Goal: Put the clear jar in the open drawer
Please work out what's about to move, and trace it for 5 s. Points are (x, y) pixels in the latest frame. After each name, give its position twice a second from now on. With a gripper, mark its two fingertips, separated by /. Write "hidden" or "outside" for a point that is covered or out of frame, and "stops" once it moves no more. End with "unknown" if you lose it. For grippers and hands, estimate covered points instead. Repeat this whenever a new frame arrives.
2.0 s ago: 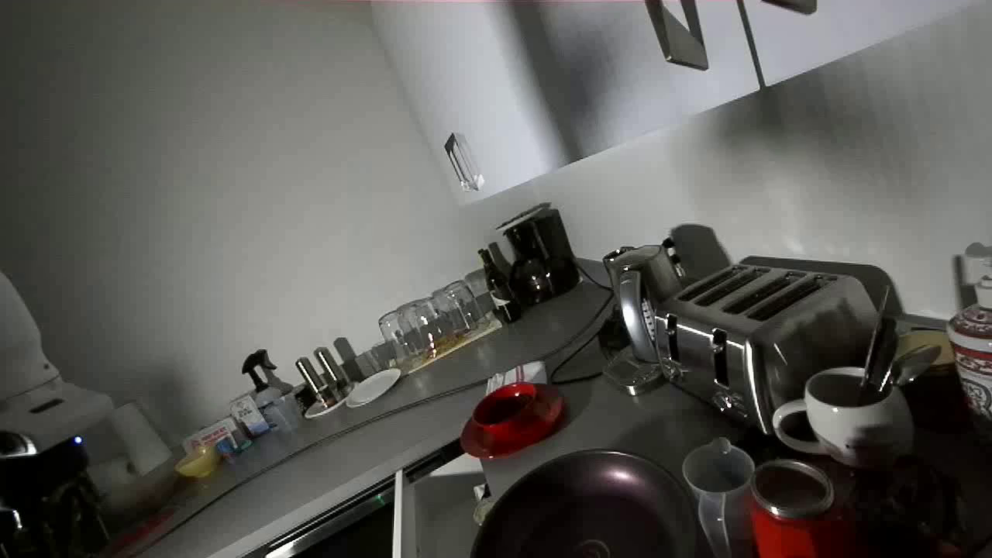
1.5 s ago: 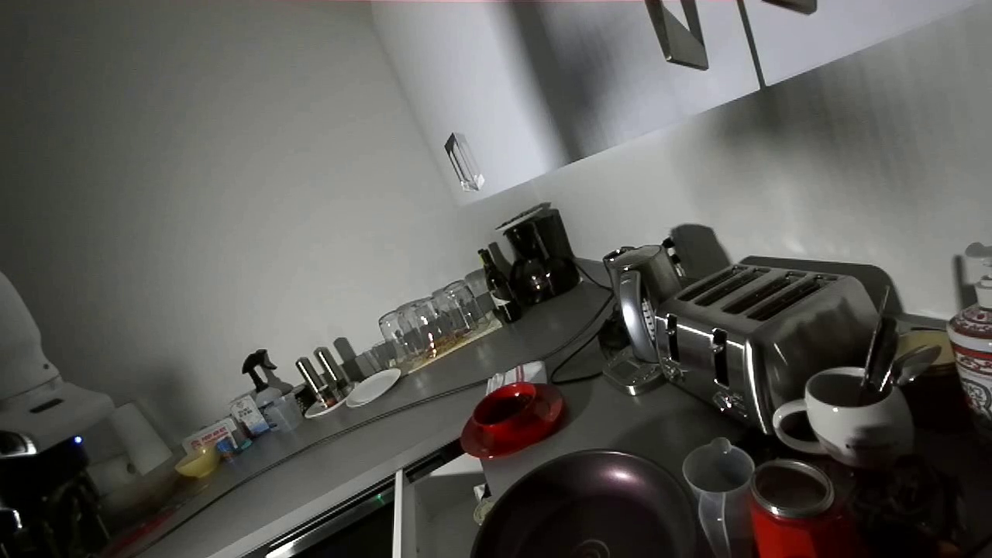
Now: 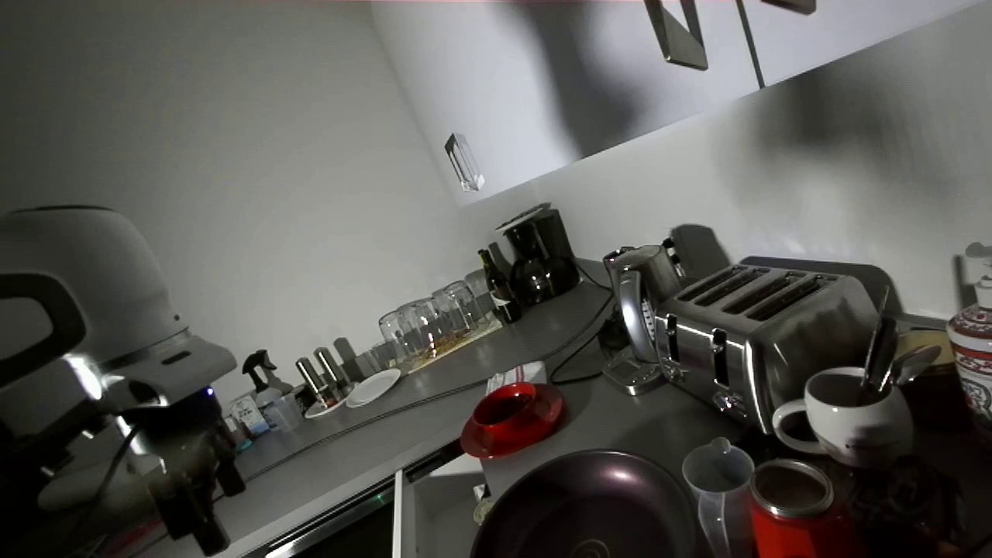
gripper: (221, 551)/(239, 497) (311, 505)/(319, 468) (394, 462)/(381, 455) (513, 410)/(468, 427) (612, 390)/(553, 420) (675, 413)/(607, 436) (652, 417)/(585, 432) (649, 415)/(582, 430) (656, 426)/(589, 442) (695, 445)/(627, 465) (713, 448)/(646, 468)

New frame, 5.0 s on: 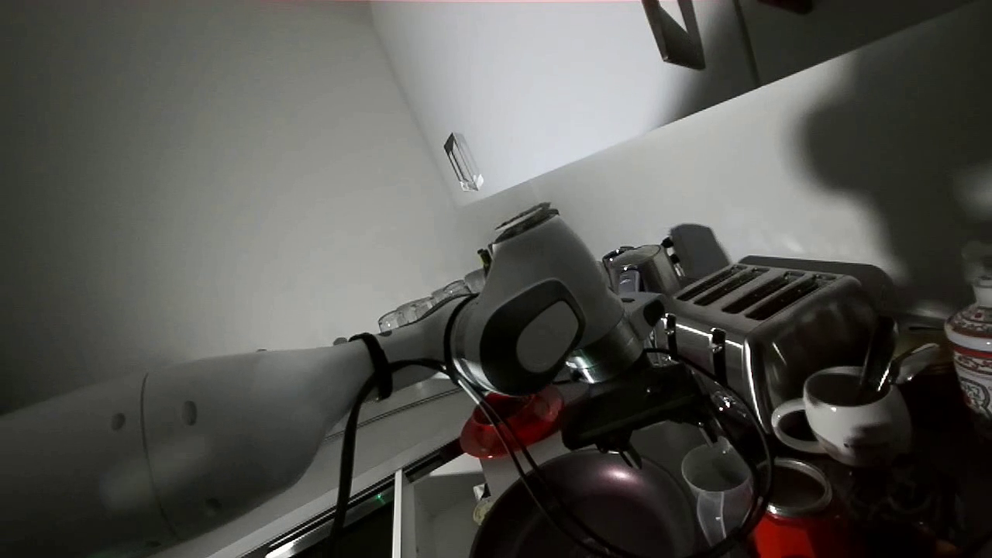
clear plastic jar: (722, 496) (722, 496) (722, 496) (722, 496) (722, 496) (726, 478) (730, 459) (730, 439) (683, 395) (635, 358) (580, 407)
gripper: (713, 448)/(646, 468) (701, 451)/(637, 470) (710, 463)/(645, 481) (717, 482)/(651, 498) (704, 493)/(665, 502) (688, 493)/(685, 494) (691, 482)/(684, 484) (704, 431)/(698, 433) (670, 383)/(665, 385) (612, 358)/(607, 360) (561, 396)/(557, 398)

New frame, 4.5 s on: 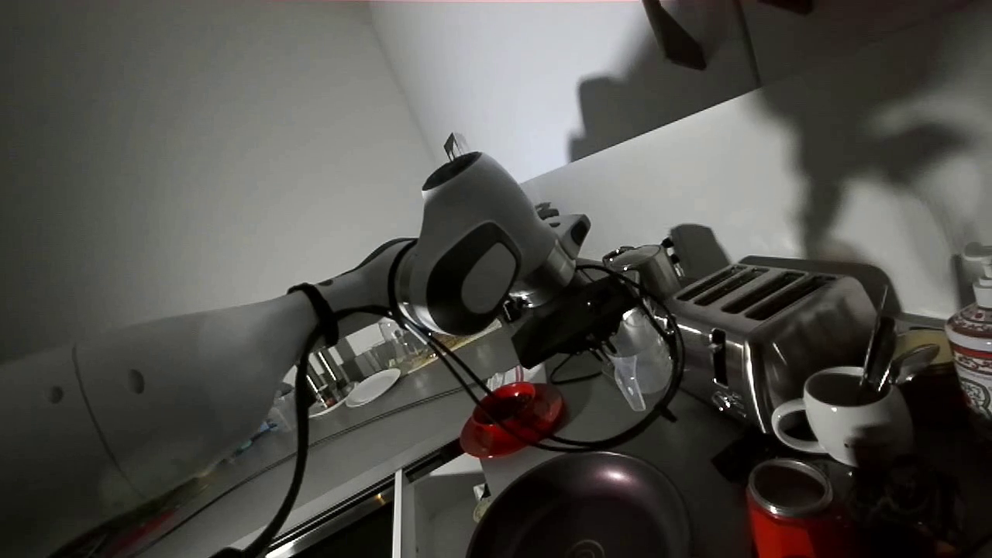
clear plastic jar: (639, 355) (583, 404) (528, 452) (480, 487) (443, 522) (426, 543) (422, 547) (418, 552) (419, 555) hidden hidden
gripper: (615, 357)/(611, 360) (564, 392)/(560, 394) (514, 448)/(509, 450) (459, 474)/(455, 477) (416, 528)/(411, 531) outside outside outside outside outside outside

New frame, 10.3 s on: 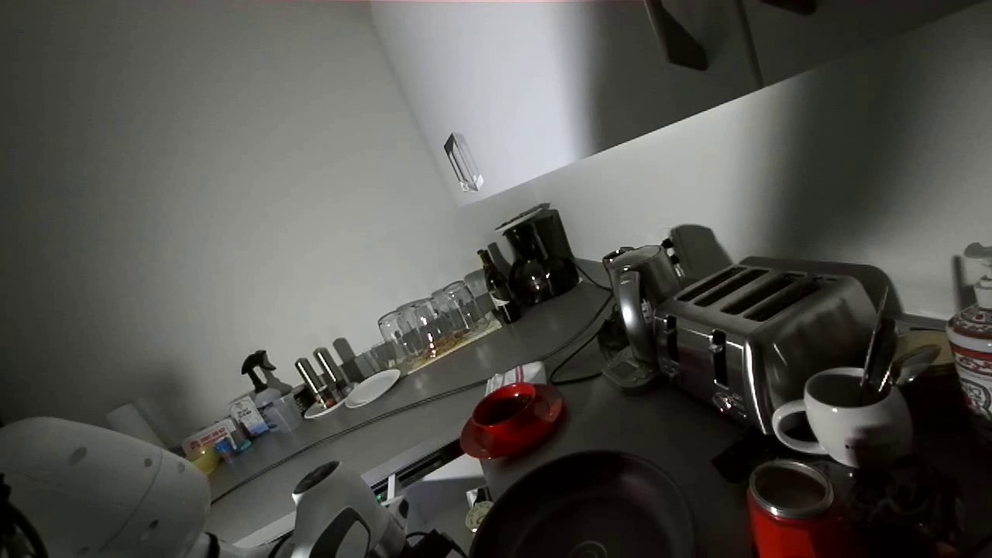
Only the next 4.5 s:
gripper: outside outside outside outside outside outside outside (425, 540)/outside outside outside

